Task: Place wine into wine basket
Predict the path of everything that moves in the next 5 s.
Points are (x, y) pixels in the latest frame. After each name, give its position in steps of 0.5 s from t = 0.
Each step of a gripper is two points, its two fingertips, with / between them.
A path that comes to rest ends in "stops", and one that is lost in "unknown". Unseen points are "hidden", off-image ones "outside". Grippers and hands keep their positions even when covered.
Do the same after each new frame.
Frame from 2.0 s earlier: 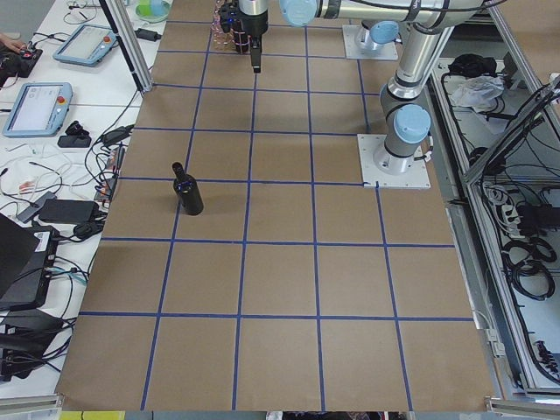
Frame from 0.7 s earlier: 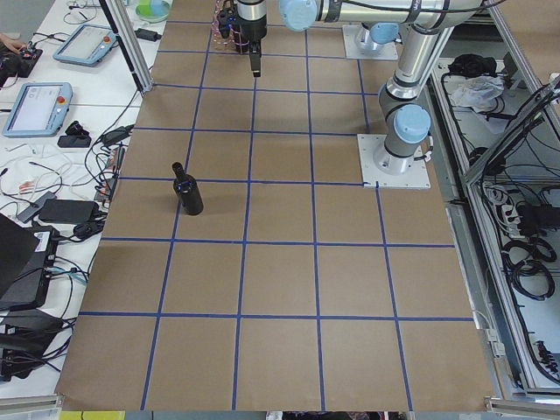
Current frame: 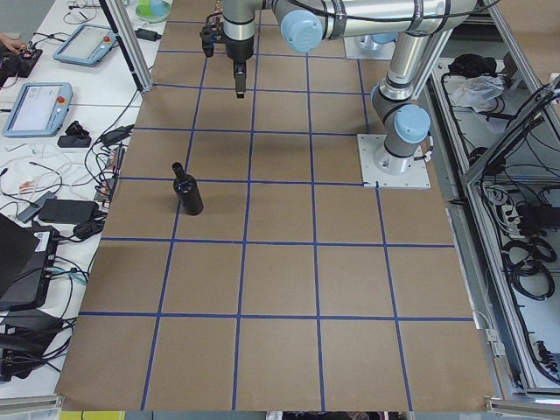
dark wine bottle: (187, 192) (187, 192) (187, 192) (187, 192) (187, 192) (187, 192) (187, 192) (187, 192) (188, 192) (188, 191) (193, 162)
robot's left gripper: (240, 98)/(239, 78) (219, 127)/(221, 106) (195, 158)/(201, 136) (181, 173)/(188, 150) (178, 180)/(184, 157) (177, 185)/(183, 163) (176, 185)/(181, 167) (176, 184)/(180, 169) (176, 183)/(179, 171) (178, 182)/(180, 174) (181, 163)/(182, 155)

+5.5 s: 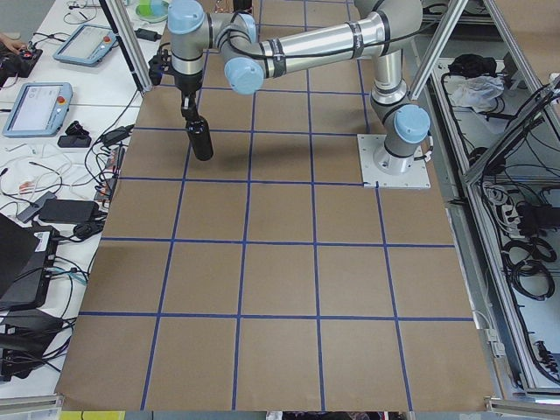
dark wine bottle: (198, 135) (224, 102) (238, 92) (249, 88) (251, 88) (253, 89) (255, 90) stops
robot's left gripper: (191, 118)/(192, 111) (217, 87)/(217, 80) (237, 74)/(237, 68) (244, 73)/(243, 68) (246, 74)/(245, 68) (248, 75)/(248, 69) (250, 76)/(250, 70) (252, 78)/(251, 68) (253, 69)/(251, 53) (236, 65)/(235, 47) (227, 87)/(227, 68)
robot's right gripper: outside outside outside outside outside outside outside outside outside outside (251, 11)/outside

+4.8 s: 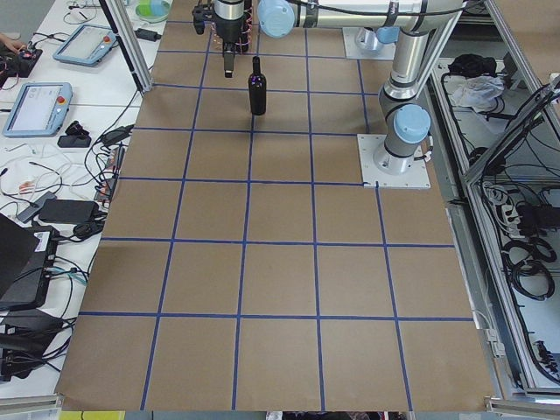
dark wine bottle: (257, 90) (257, 90) (257, 90) (257, 90) (257, 90) (257, 90) (256, 89) (257, 75) (260, 50) (265, 23) hidden
robot's left gripper: (229, 78)/(228, 59) (228, 93)/(227, 74) (234, 92)/(233, 74) (233, 88)/(234, 69) (233, 87)/(234, 69) (234, 88)/(234, 70) (234, 89)/(235, 70) stops
robot's right gripper: outside (252, 28)/(259, 16) (255, 54)/(264, 42) (253, 61)/(260, 49) (257, 69)/(261, 56) (257, 71)/(260, 63) (256, 71)/(258, 66) (257, 63)/(258, 59) (257, 28)/(259, 24) outside outside

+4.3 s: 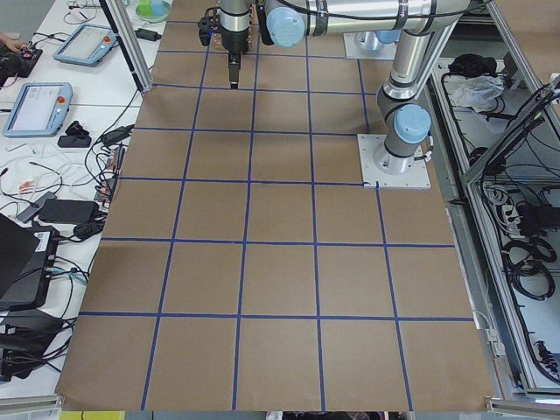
robot's left gripper: (234, 89)/(235, 70) (237, 90)/(237, 71) (237, 92)/(238, 73) (237, 92)/(238, 74) (236, 92)/(238, 74) (239, 95)/(240, 76) (240, 96)/(241, 77) (241, 96)/(242, 77) (241, 96)/(242, 77) (241, 90)/(243, 72) (248, 67)/(252, 50)

